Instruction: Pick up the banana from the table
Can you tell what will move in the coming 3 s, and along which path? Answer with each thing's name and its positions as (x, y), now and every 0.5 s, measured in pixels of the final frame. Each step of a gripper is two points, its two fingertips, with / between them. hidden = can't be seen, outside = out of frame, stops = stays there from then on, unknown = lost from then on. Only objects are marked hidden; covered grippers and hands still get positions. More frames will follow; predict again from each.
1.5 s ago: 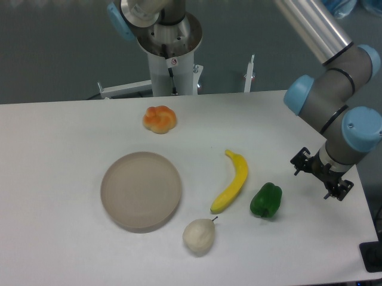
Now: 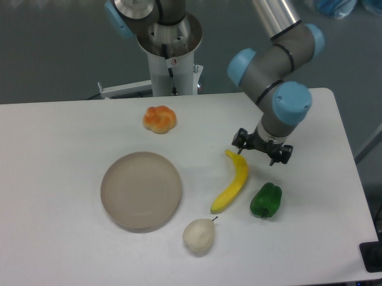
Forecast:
yellow banana: (233, 183) (233, 183) (238, 179) (245, 174) (263, 164) (286, 167) (303, 169)
gripper: (270, 162)/(241, 151) (257, 165)/(228, 158) (247, 172)/(234, 169) (248, 167)/(248, 167) (277, 151)/(277, 151) (303, 157)/(303, 157) (322, 166)/(322, 166)

